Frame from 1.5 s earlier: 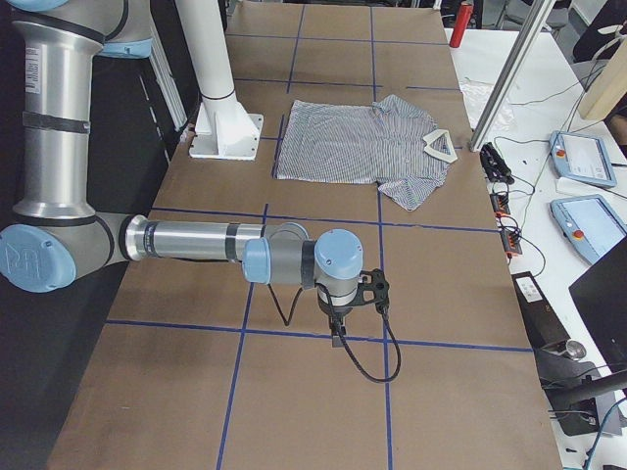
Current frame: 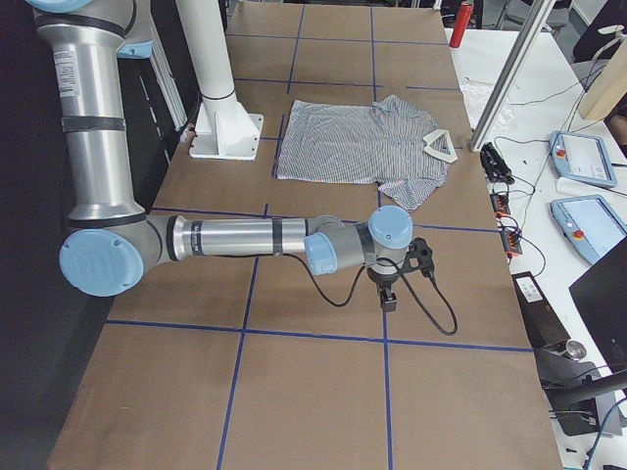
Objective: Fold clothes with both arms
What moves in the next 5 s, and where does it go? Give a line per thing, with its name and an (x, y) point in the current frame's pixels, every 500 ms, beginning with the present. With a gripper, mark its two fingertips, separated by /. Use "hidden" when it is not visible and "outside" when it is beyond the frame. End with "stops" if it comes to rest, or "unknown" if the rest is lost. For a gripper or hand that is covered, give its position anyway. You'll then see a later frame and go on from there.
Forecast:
robot's left gripper: outside outside/(377, 4) (383, 7)/(377, 13) (383, 9)/(377, 14) (383, 9)/(377, 15) (384, 8)/(378, 14) stops
robot's right gripper: (376, 273)/(385, 304) (417, 230)/(420, 257) (416, 199)/(416, 222) (418, 193)/(420, 213) (414, 195)/(417, 214) (411, 201)/(414, 219) (411, 207)/(413, 217) (413, 208)/(413, 208) (414, 181)/(414, 182) (416, 166)/(416, 166) (421, 158)/(421, 158)

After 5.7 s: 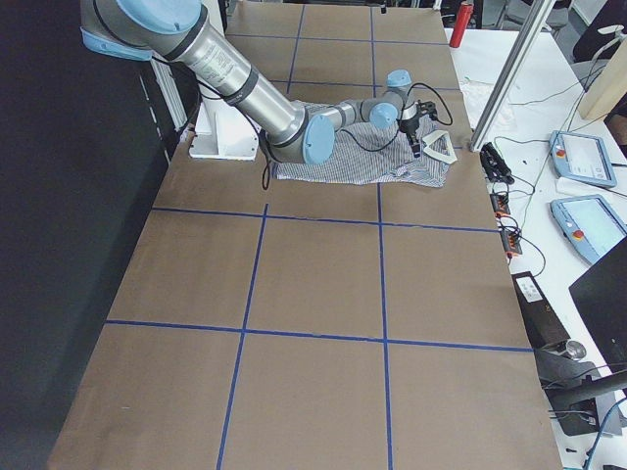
robot's left gripper: (389, 9)/(384, 15) (390, 9)/(384, 15) (390, 9)/(384, 15) (390, 10)/(384, 15) (391, 10)/(385, 16) (395, 10)/(389, 16) (402, 25)/(399, 32) (403, 64)/(404, 73) (398, 84)/(400, 95) (394, 90)/(396, 102) (393, 93)/(394, 103)
robot's right gripper: (414, 151)/(417, 157) (417, 142)/(421, 153) (418, 151)/(422, 168) (408, 156)/(410, 173) (395, 154)/(397, 171) (381, 137)/(382, 154) (387, 126)/(385, 142) (397, 143)/(395, 161) (396, 152)/(396, 170) stops

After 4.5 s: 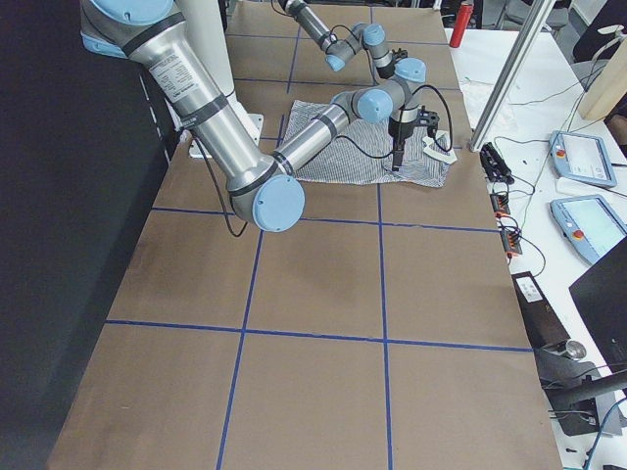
robot's left gripper: (394, 90)/(396, 101) (393, 92)/(394, 103) (394, 97)/(395, 102) (398, 99)/(398, 100) (402, 113)/(402, 114) (402, 126)/(402, 126) (398, 122)/(401, 128) (382, 102)/(382, 112) (371, 89)/(369, 99) stops
robot's right gripper: (395, 152)/(395, 171) (395, 153)/(394, 171) (395, 153)/(394, 171) (394, 155)/(393, 173) (394, 156)/(393, 174) (392, 156)/(391, 174) (388, 159)/(386, 178) (354, 172)/(348, 192) (303, 159)/(293, 176) (282, 165)/(273, 181) (281, 168)/(272, 183)

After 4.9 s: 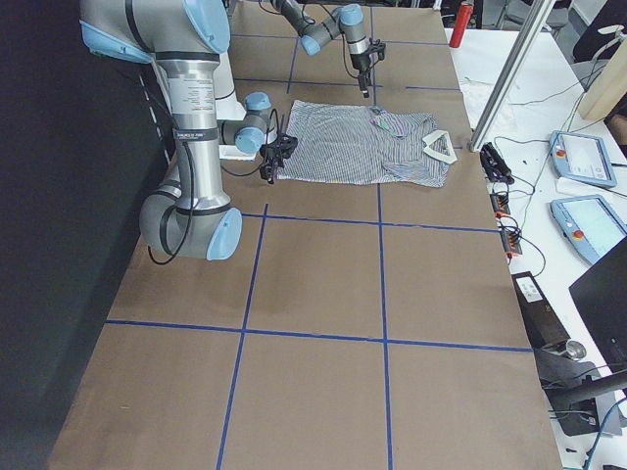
striped polo shirt: (362, 146) (362, 146) (362, 146) (363, 146) (363, 146) (363, 146) (363, 146) (363, 146) (363, 146) (357, 143) (350, 141)
robot's left gripper: (370, 88)/(367, 98) (370, 88)/(367, 98) (370, 88)/(367, 99) (359, 85)/(358, 94) (319, 86)/(322, 95) (292, 97)/(295, 108) (292, 98)/(296, 108) (296, 98)/(300, 108) (297, 103)/(299, 107) (297, 103)/(297, 103) (293, 92)/(293, 92)
robot's right gripper: (281, 168)/(272, 183) (279, 173)/(273, 182) (277, 178)/(277, 178) (280, 170)/(280, 170) (283, 165)/(283, 165) (283, 164)/(283, 164) (284, 164)/(284, 164) (284, 164)/(284, 164) (284, 164)/(284, 164) (285, 163)/(285, 163) (276, 152)/(276, 152)

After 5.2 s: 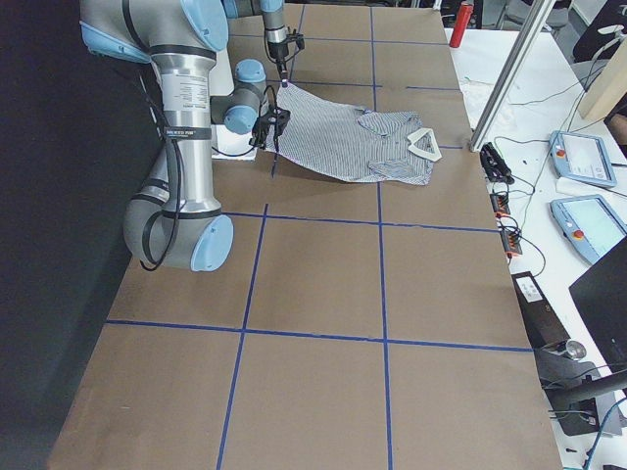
striped polo shirt: (347, 140) (339, 140) (343, 141) (358, 144) (368, 145) (372, 146) stops
robot's left gripper: (286, 88)/(286, 88) (272, 78)/(272, 78) (300, 81)/(300, 81) (348, 79)/(348, 80) (377, 92)/(377, 92) (394, 98)/(394, 98) (397, 99)/(397, 99) (397, 96)/(399, 101) (390, 90)/(395, 98) (387, 88)/(392, 94) (387, 88)/(391, 94)
robot's right gripper: (264, 148)/(264, 148) (248, 142)/(248, 142) (300, 145)/(300, 145) (361, 155)/(361, 155) (398, 167)/(398, 167) (410, 176)/(410, 176) (411, 174)/(411, 174) (410, 169)/(408, 176) (385, 160)/(380, 180) (348, 170)/(342, 188) (341, 179)/(335, 194)

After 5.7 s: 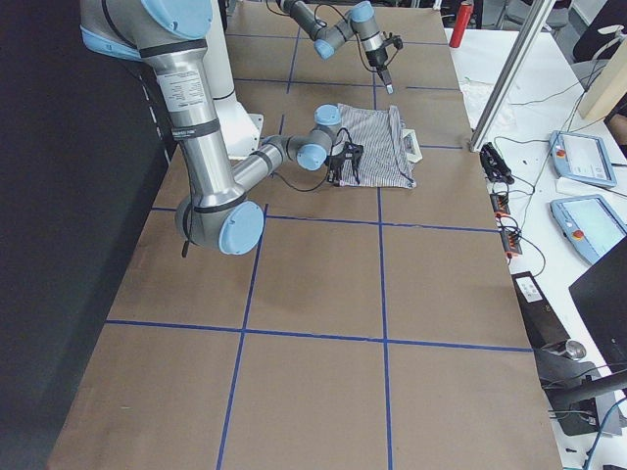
striped polo shirt: (373, 148) (365, 152) (350, 159) (327, 168) (313, 172) (313, 172) (313, 172) (313, 172) (313, 172) (317, 168) (324, 161)
robot's left gripper: (387, 88)/(391, 94) (387, 87)/(391, 94) (385, 88)/(388, 93) (372, 91)/(375, 98) (340, 108)/(345, 116) (324, 115)/(333, 124) (322, 117)/(330, 126) (317, 120)/(324, 129) (319, 124)/(320, 125) (325, 120)/(326, 121) (352, 113)/(352, 113)
robot's right gripper: (339, 182)/(337, 186) (338, 182)/(338, 182) (289, 182)/(289, 183) (254, 176)/(252, 178) (280, 157)/(271, 172) (295, 145)/(284, 164) stops

